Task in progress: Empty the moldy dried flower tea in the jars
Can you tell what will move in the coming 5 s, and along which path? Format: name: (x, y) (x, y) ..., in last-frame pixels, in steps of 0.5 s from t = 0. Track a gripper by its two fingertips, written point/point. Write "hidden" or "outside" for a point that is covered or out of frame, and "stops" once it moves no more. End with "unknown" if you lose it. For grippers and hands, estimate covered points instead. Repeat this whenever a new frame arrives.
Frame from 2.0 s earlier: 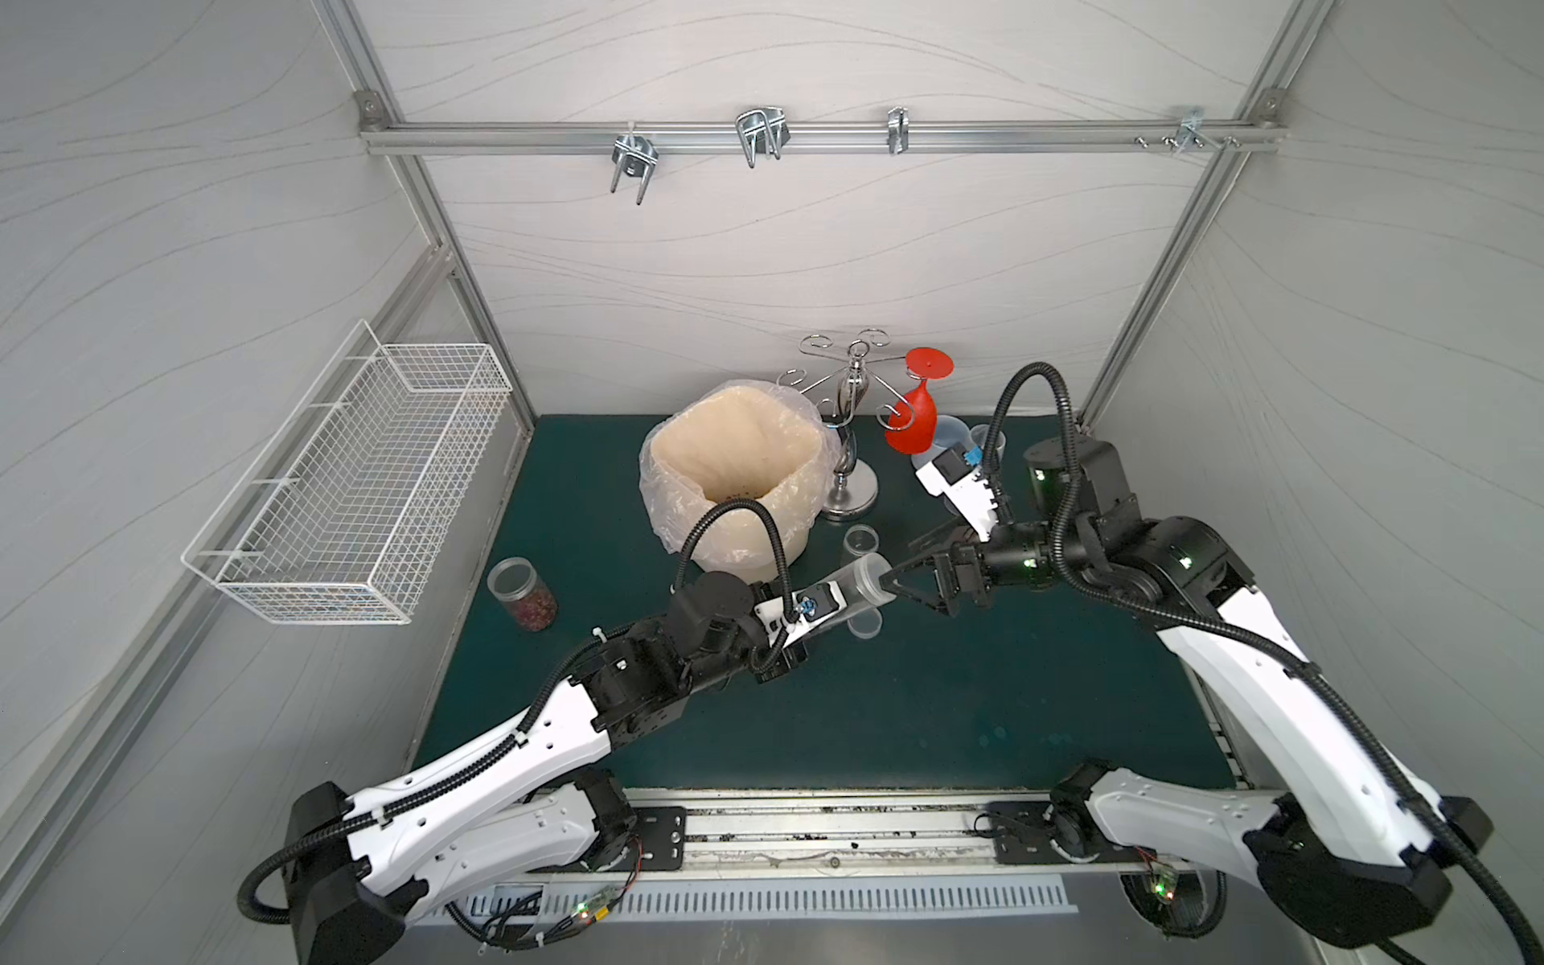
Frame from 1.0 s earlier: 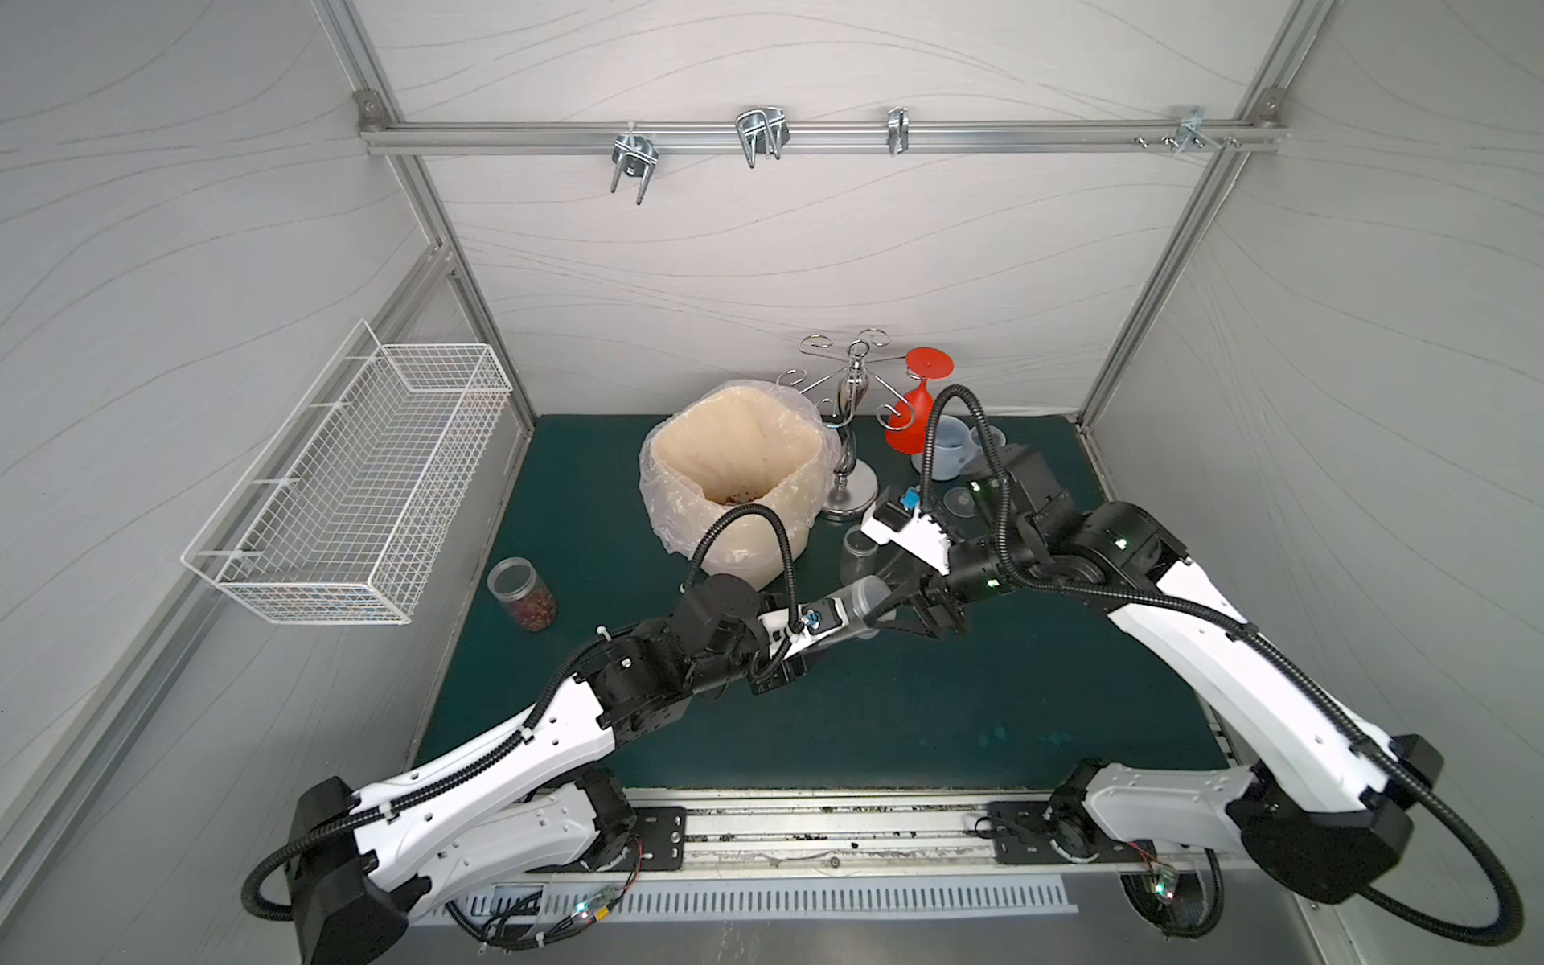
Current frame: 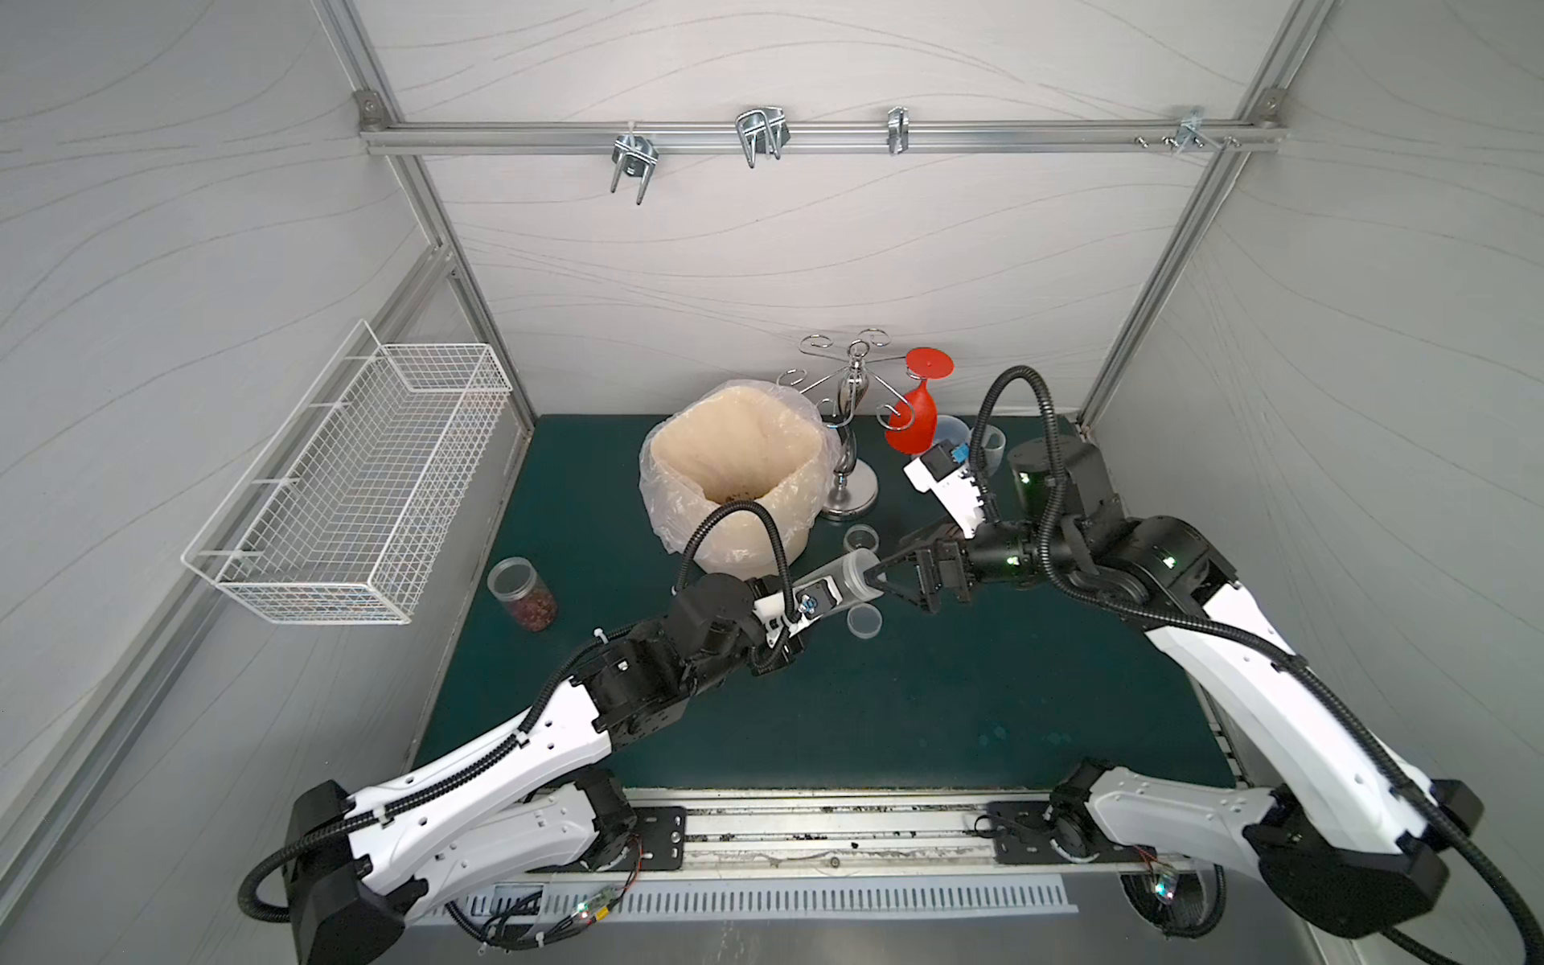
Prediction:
clear plastic jar: (837, 586) (835, 584) (843, 607) (852, 630) (843, 607) (837, 593) (835, 594) (835, 599) (841, 606) (838, 593) (835, 589)
translucent jar lid: (866, 574) (864, 572) (872, 596) (881, 620) (873, 597) (868, 583) (864, 582) (864, 587) (870, 596) (867, 583) (864, 579)
left gripper: (837, 565)/(854, 601) (835, 562)/(852, 601) (843, 585)/(859, 624) (852, 608)/(866, 647) (843, 585)/(858, 622) (837, 572)/(854, 608) (835, 573)/(852, 610) (835, 577)/(852, 616) (841, 585)/(858, 623) (836, 571)/(853, 609) (835, 567)/(852, 606)
right gripper: (871, 565)/(871, 579) (854, 569)/(854, 581) (866, 581)/(865, 614) (878, 593)/(876, 647) (871, 581)/(870, 607) (862, 575)/(862, 585) (858, 575)/(855, 591) (865, 573)/(855, 601) (876, 576)/(862, 607) (868, 557)/(862, 575) (853, 568)/(850, 579)

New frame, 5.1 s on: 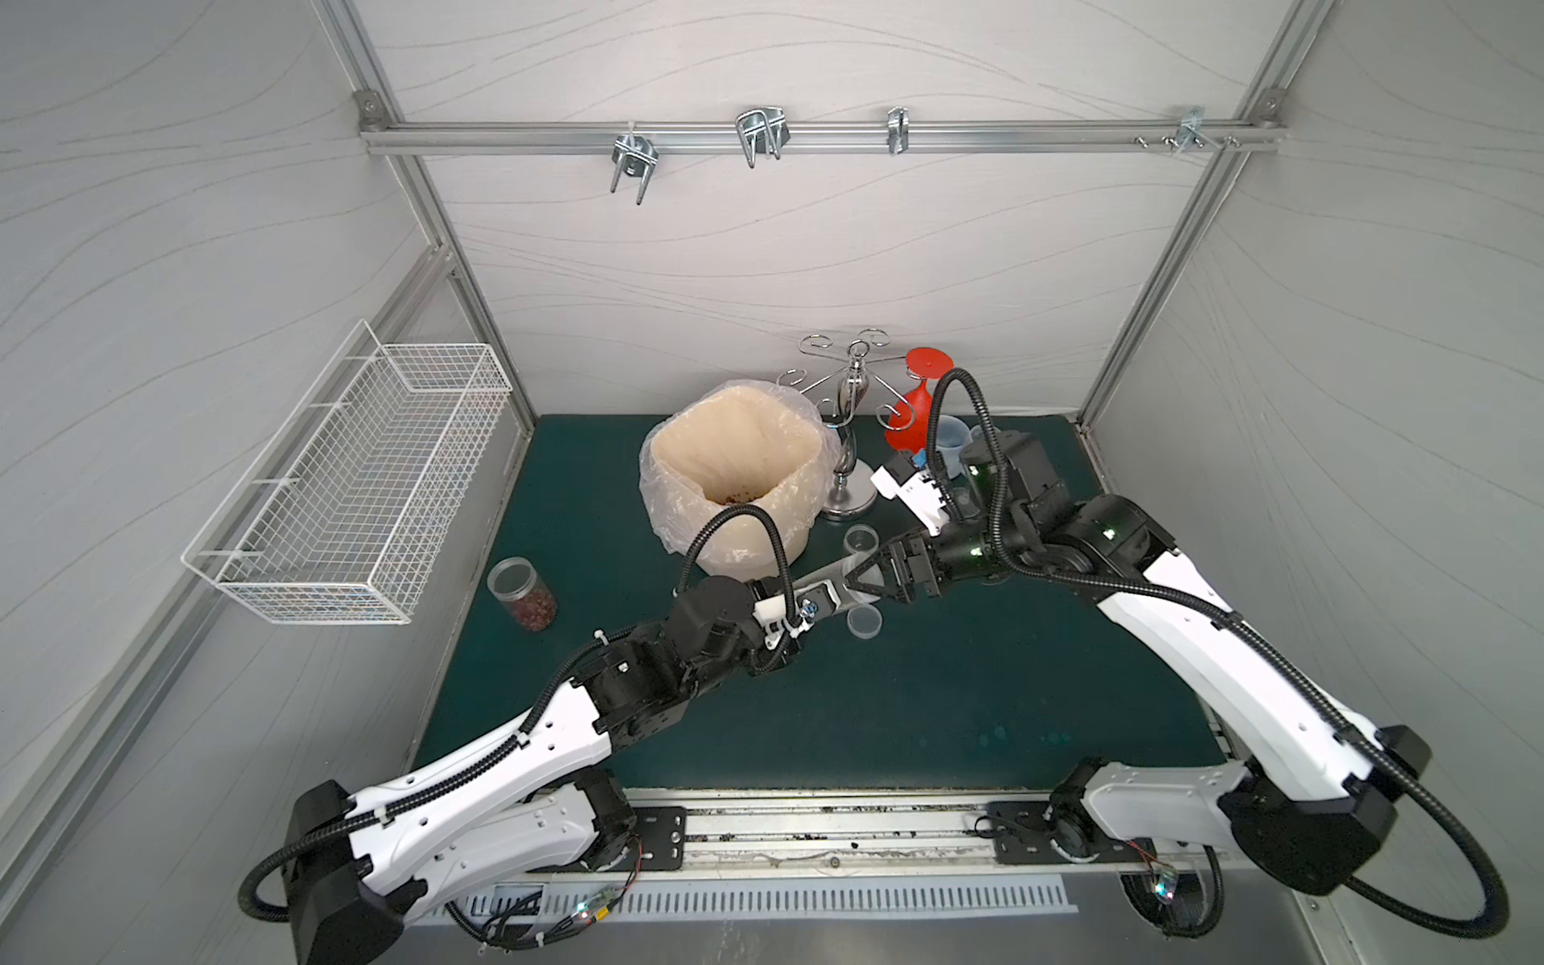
right gripper: (849, 572)/(847, 581) (856, 572)/(849, 596) (865, 572)/(866, 627) (877, 556)/(855, 618) (863, 570)/(861, 583) (860, 573)/(862, 603) (857, 576)/(864, 623) (849, 562)/(856, 639) (876, 569)/(861, 589) (849, 581)/(847, 593) (852, 578)/(846, 599)

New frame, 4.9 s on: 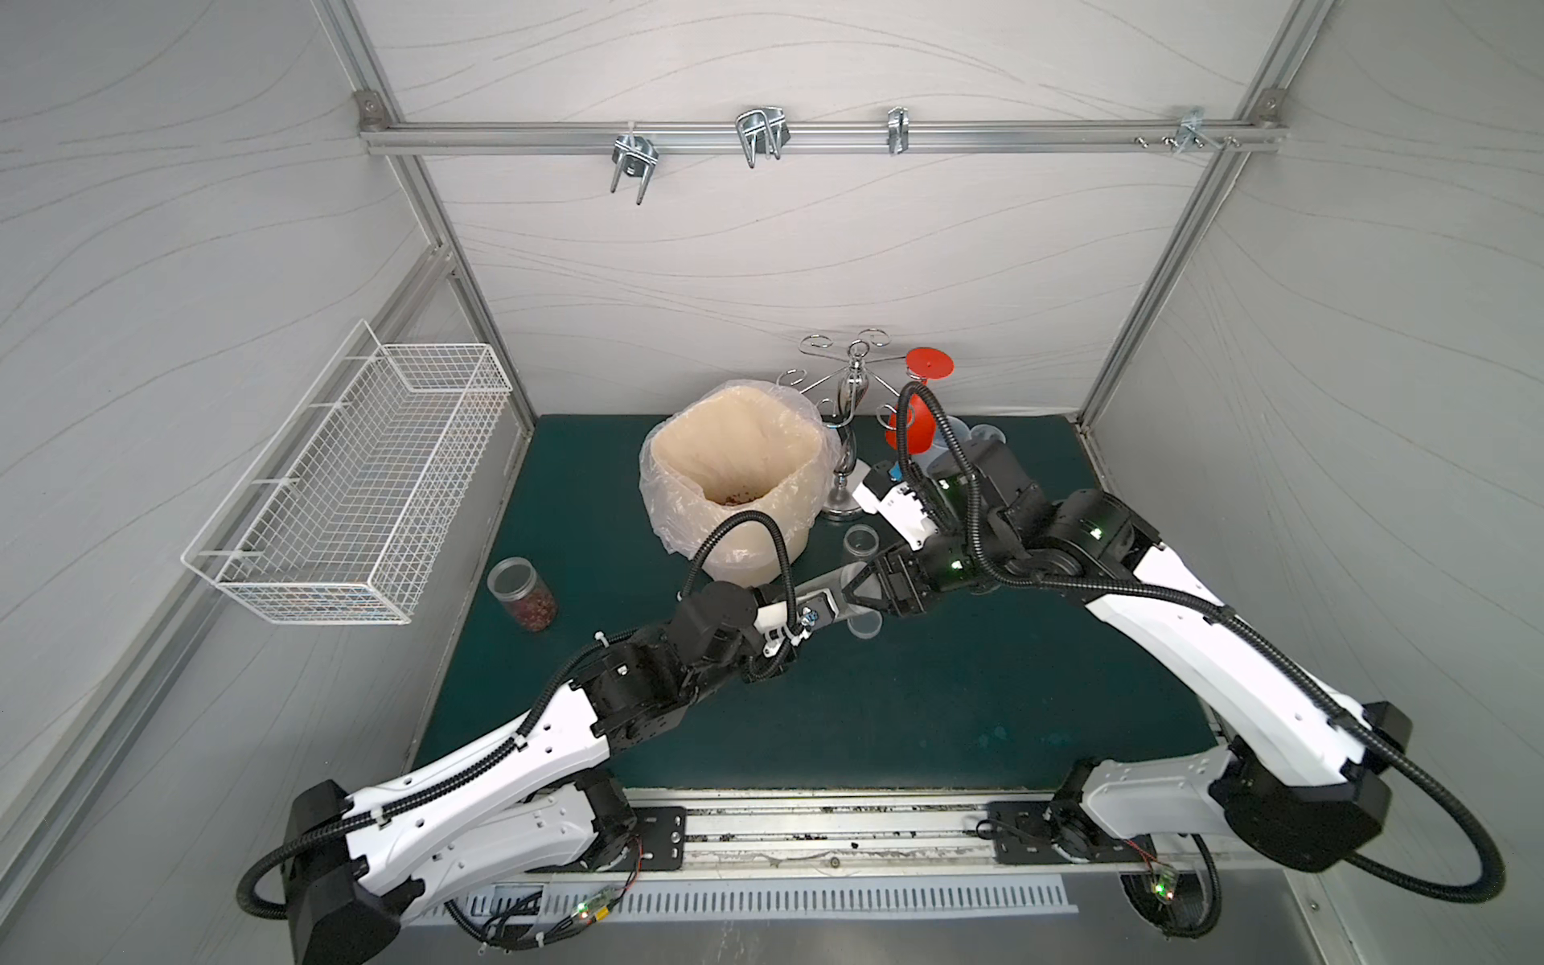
right gripper: (852, 579)/(844, 596) (854, 569)/(859, 620) (852, 555)/(856, 639) (888, 548)/(861, 625) (856, 580)/(848, 599) (852, 582)/(847, 596) (857, 573)/(856, 610) (861, 568)/(865, 627) (868, 557)/(863, 632) (876, 560)/(860, 580) (869, 568)/(857, 591)

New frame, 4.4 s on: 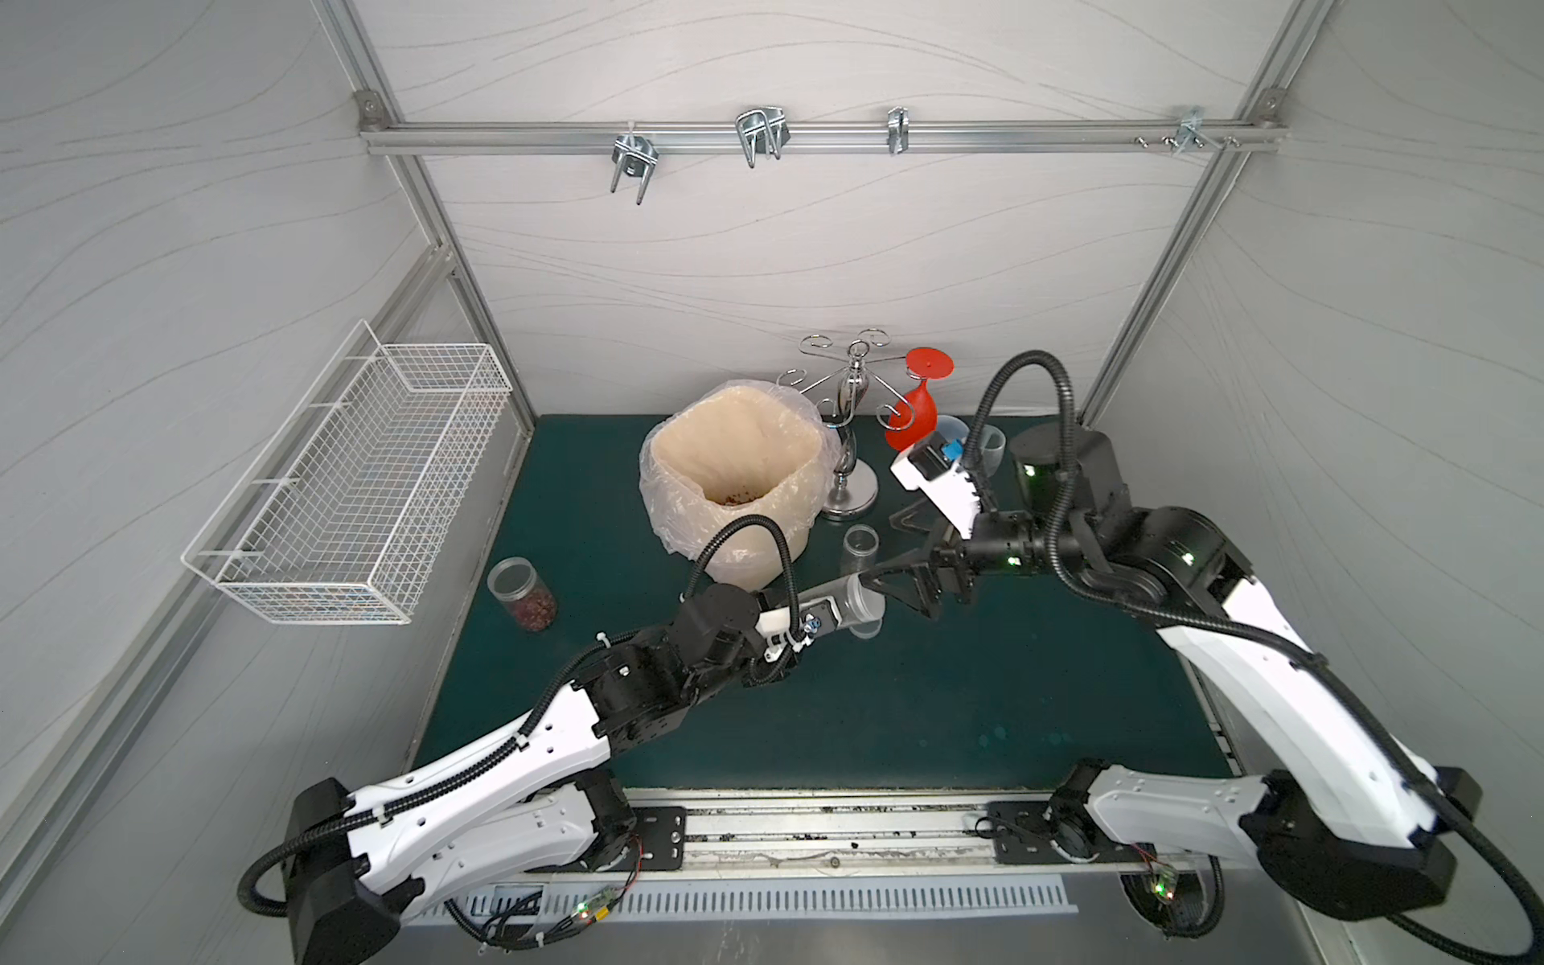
right gripper: (878, 557)/(861, 577) (871, 566)/(858, 588) (864, 575)/(854, 599) (863, 583)/(862, 624) (865, 581)/(869, 640) (864, 570)/(862, 650) (890, 574)/(876, 596) (868, 593)/(860, 608) (860, 598)/(855, 613) (865, 591)/(865, 626) (868, 584)/(873, 637)

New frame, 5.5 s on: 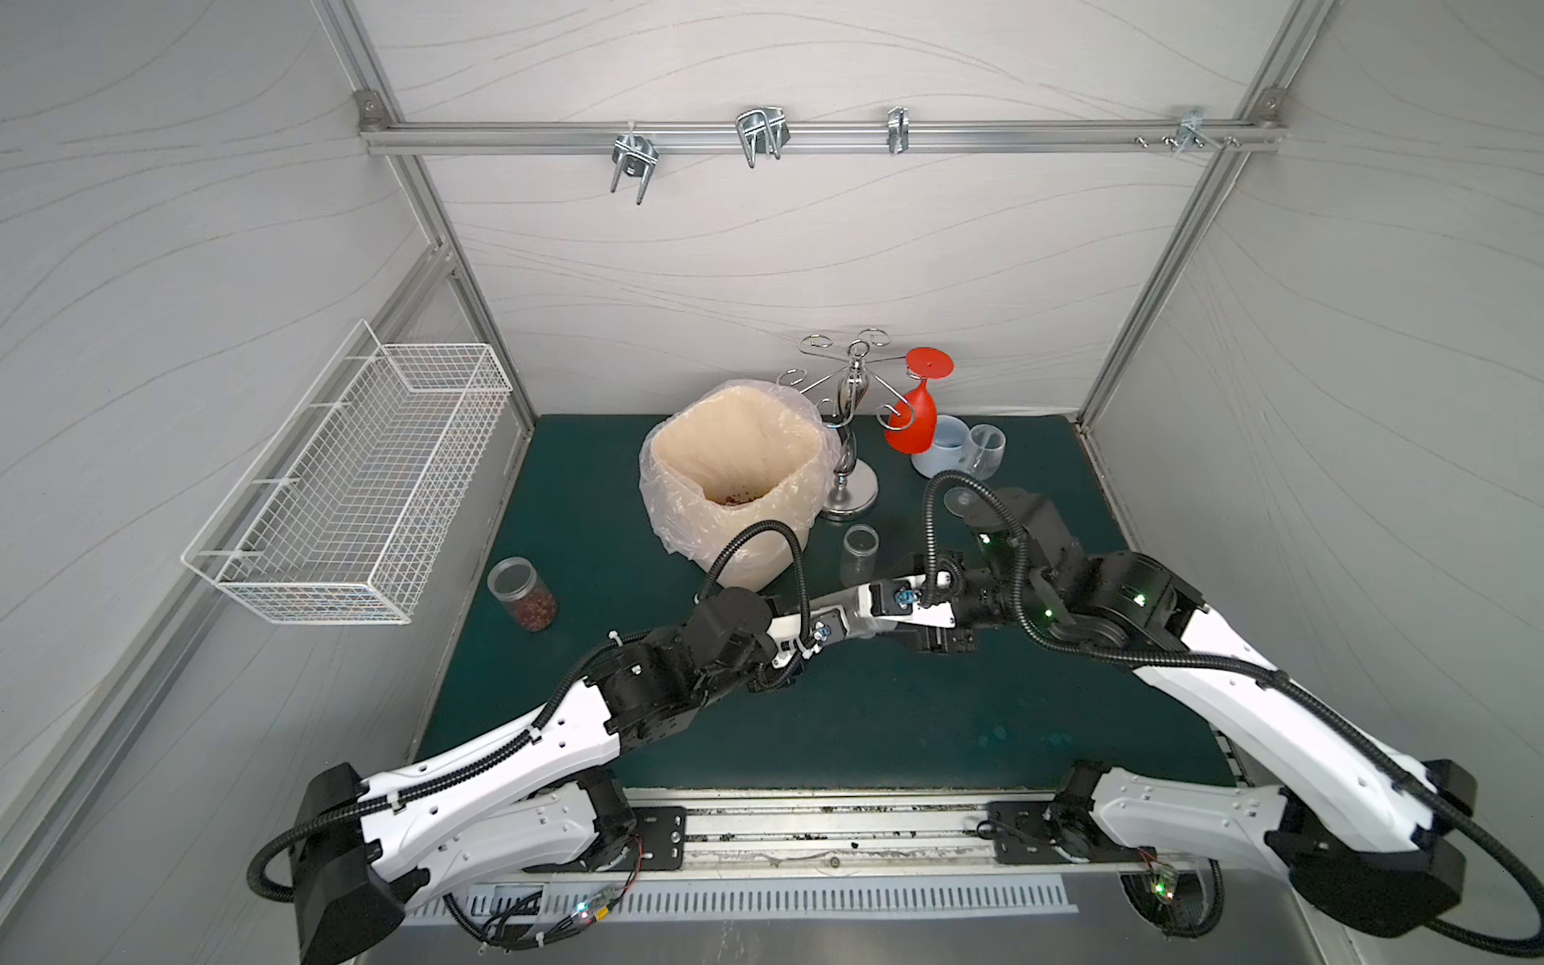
clear plastic jar: (847, 618) (844, 615) (839, 605) (837, 601) (837, 601) (837, 601) (837, 601) (831, 588) (808, 537) (773, 498) (738, 458)
translucent jar lid: (878, 608) (890, 598) (919, 576) (931, 593) (929, 610) stops
left gripper: (849, 596)/(861, 637) (847, 593)/(859, 632) (838, 583)/(852, 622) (835, 579)/(849, 618) (835, 579)/(849, 618) (835, 579)/(849, 618) (835, 579)/(849, 618) (828, 566)/(846, 604) (806, 518)/(828, 549) (783, 479)/(797, 510) (760, 439)/(765, 470)
right gripper: (873, 584)/(878, 634) (888, 574)/(890, 625) (914, 559)/(911, 590) (924, 577)/(917, 596) (934, 593)/(914, 608) (936, 601)/(910, 613) (932, 601)/(904, 611) (925, 579)/(900, 594) (919, 542)/(915, 563) (919, 547)/(932, 578) (919, 552)/(948, 593)

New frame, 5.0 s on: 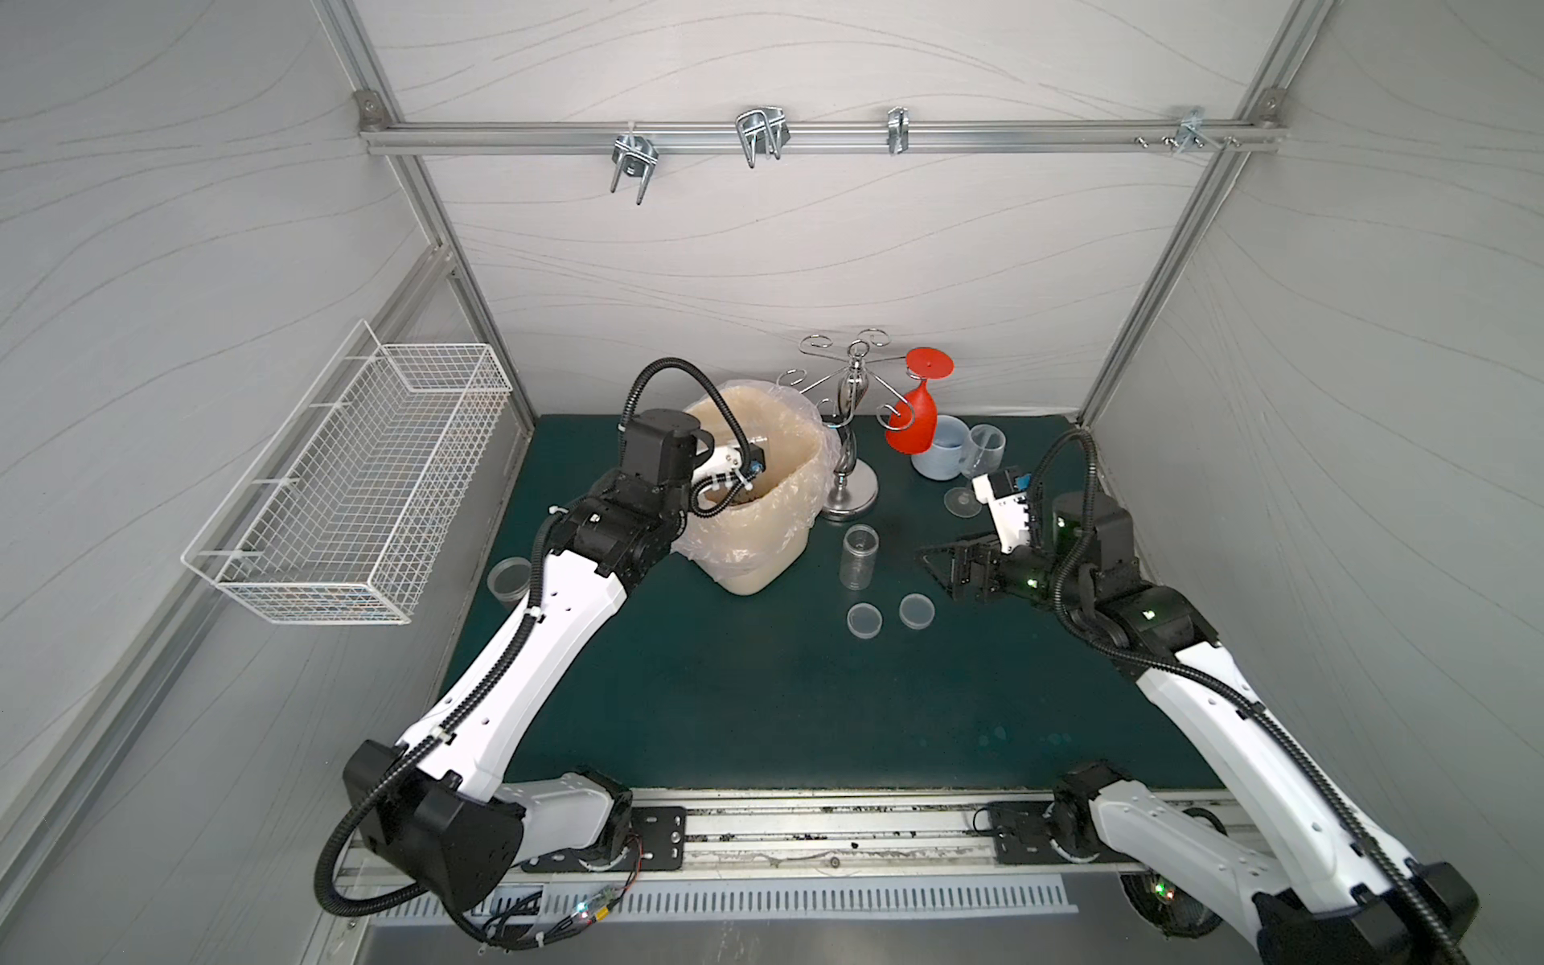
right gripper: (919, 552)/(948, 593) (915, 556)/(945, 596) (910, 559)/(942, 598) (902, 562)/(935, 604) (896, 566)/(932, 607) (892, 569)/(930, 610) (887, 568)/(927, 609) (871, 565)/(915, 605) (852, 544)/(897, 583) (837, 509)/(881, 550) (779, 451)/(799, 480)

